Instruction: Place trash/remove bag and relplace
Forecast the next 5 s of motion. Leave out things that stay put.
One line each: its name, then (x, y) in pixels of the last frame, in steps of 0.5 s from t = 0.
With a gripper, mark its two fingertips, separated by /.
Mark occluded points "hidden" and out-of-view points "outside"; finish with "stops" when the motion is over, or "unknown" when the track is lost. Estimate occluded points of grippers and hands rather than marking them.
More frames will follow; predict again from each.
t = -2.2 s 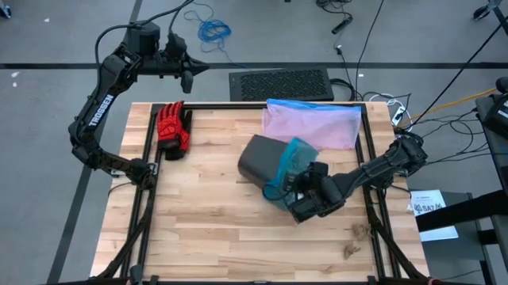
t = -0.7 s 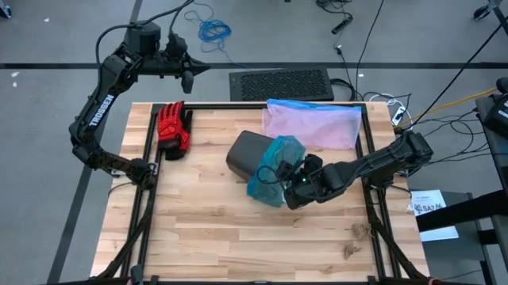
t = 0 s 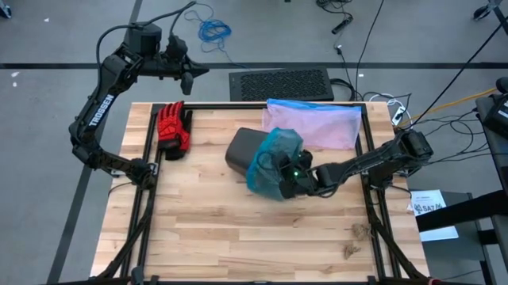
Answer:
teal trash bag: (275, 163) (273, 154) (274, 154) (275, 154) (271, 153) (267, 152) stops
robot's right gripper: (273, 157)/(274, 157) (270, 136)/(271, 136) (278, 163)/(278, 163) (258, 169)/(258, 168) (248, 173)/(254, 165) (265, 174)/(272, 167) (302, 232)/(310, 224) (344, 245)/(356, 231) (353, 243)/(363, 230) (349, 238)/(349, 237) (343, 250)/(344, 250)

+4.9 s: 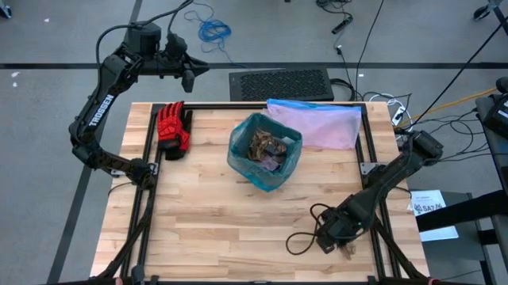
crumpled brown paper: (348, 249) (347, 265) (343, 270) hidden (306, 181) (279, 155) (267, 146) stops
robot's right gripper: (341, 247)/(341, 246) (346, 256)/(359, 254) (338, 269)/(348, 267) (331, 260)/(332, 260) (283, 208)/(283, 208) (267, 142)/(270, 141) (272, 166)/(281, 162) (331, 230)/(342, 224) (340, 254)/(353, 250) (333, 241)/(334, 241) (291, 204)/(291, 204)

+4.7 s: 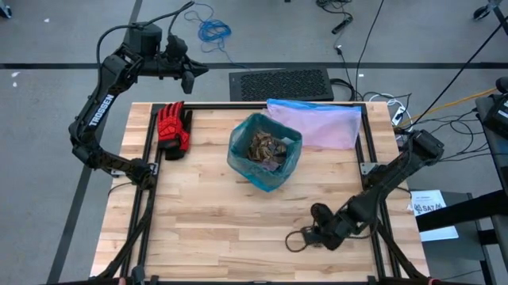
robot's left gripper: (207, 68)/(208, 70) (203, 67)/(205, 69) (211, 86)/(212, 88) (217, 72)/(217, 72) (219, 79)/(219, 79) (207, 89)/(207, 89) (218, 96)/(218, 96) (216, 94)/(216, 94) (216, 91)/(216, 91) (218, 93)/(218, 93) (221, 98)/(221, 98)
robot's right gripper: (310, 240)/(310, 240) (286, 167)/(286, 167) (273, 139)/(273, 139) (272, 142)/(272, 142) (272, 137)/(273, 135) (272, 138)/(274, 135) (277, 123)/(280, 121) (284, 157)/(285, 157) (287, 193)/(287, 193) (296, 183)/(296, 183) (301, 176)/(301, 178)

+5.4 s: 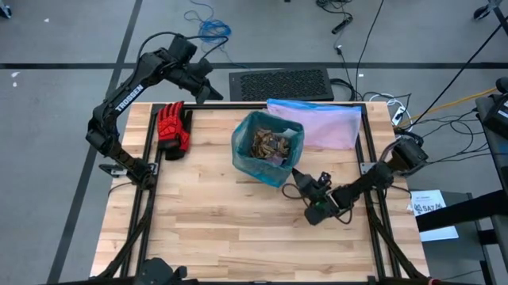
gray trash bin: (268, 150) (263, 148) (259, 147) (259, 147) (259, 147) (259, 147) (259, 148) (257, 149) (256, 151) stops
teal trash bag: (268, 148) (263, 146) (259, 140) (259, 140) (259, 140) (259, 140) (260, 141) (258, 144) (256, 146) stops
crumpled brown paper: (270, 144) (264, 142) (256, 135) (256, 139) (256, 140) (256, 141) (256, 143) (254, 145) (253, 147) stops
crumpled brown paper: (272, 146) (267, 145) (259, 138) (258, 141) (258, 142) (258, 143) (258, 146) (256, 148) (254, 150) stops
robot's left gripper: (222, 99)/(222, 99) (221, 99)/(221, 99) (214, 96)/(214, 96) (207, 97)/(207, 97) (207, 103)/(207, 103) (206, 103)/(206, 103) (207, 102)/(207, 102) (207, 102)/(207, 102) (207, 102)/(207, 102) (207, 102)/(207, 102) (201, 98)/(201, 98)
robot's right gripper: (292, 167)/(293, 170) (283, 164)/(283, 164) (289, 128)/(289, 128) (275, 123)/(275, 123) (266, 129)/(266, 129) (267, 116)/(270, 112) (295, 95)/(303, 95) (279, 106)/(285, 108) (263, 116)/(266, 119) (254, 105)/(254, 105) (263, 111)/(263, 111)

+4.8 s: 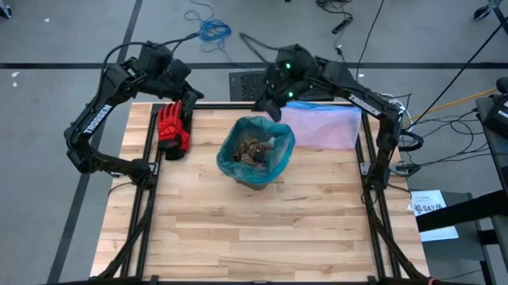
robot's left gripper: (203, 96)/(203, 96) (202, 99)/(202, 99) (200, 101)/(200, 101) (200, 99)/(200, 99) (202, 94)/(202, 94) (219, 106)/(219, 111) (230, 114)/(230, 120) (232, 110)/(232, 110) (221, 109)/(221, 110) (233, 109)/(235, 115) (240, 108)/(242, 113)
robot's right gripper: (252, 108)/(252, 108) (262, 110)/(265, 109) (252, 129)/(254, 129) (247, 107)/(247, 107) (243, 120)/(243, 120) (242, 117)/(242, 117) (242, 118)/(242, 118) (242, 117)/(242, 117) stops

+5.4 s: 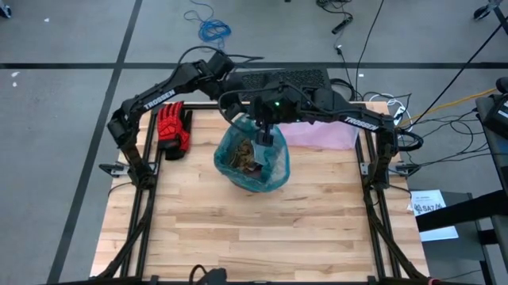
robot's left gripper: (246, 111)/(246, 112) (232, 96)/(232, 96) (226, 97)/(226, 97) (217, 94)/(217, 94) (219, 100)/(219, 100) (215, 104)/(215, 104) (209, 100)/(209, 100) (208, 101)/(208, 101) (208, 101)/(208, 101) (208, 101)/(208, 101) (208, 92)/(208, 92)
robot's right gripper: (248, 117)/(248, 114) (263, 104)/(263, 103) (249, 115)/(250, 114) (233, 140)/(233, 140) (241, 146)/(241, 146) (240, 128)/(243, 128) (233, 125)/(238, 126) (235, 112)/(240, 112) (243, 106)/(249, 106) (235, 123)/(237, 123) (226, 115)/(226, 115)

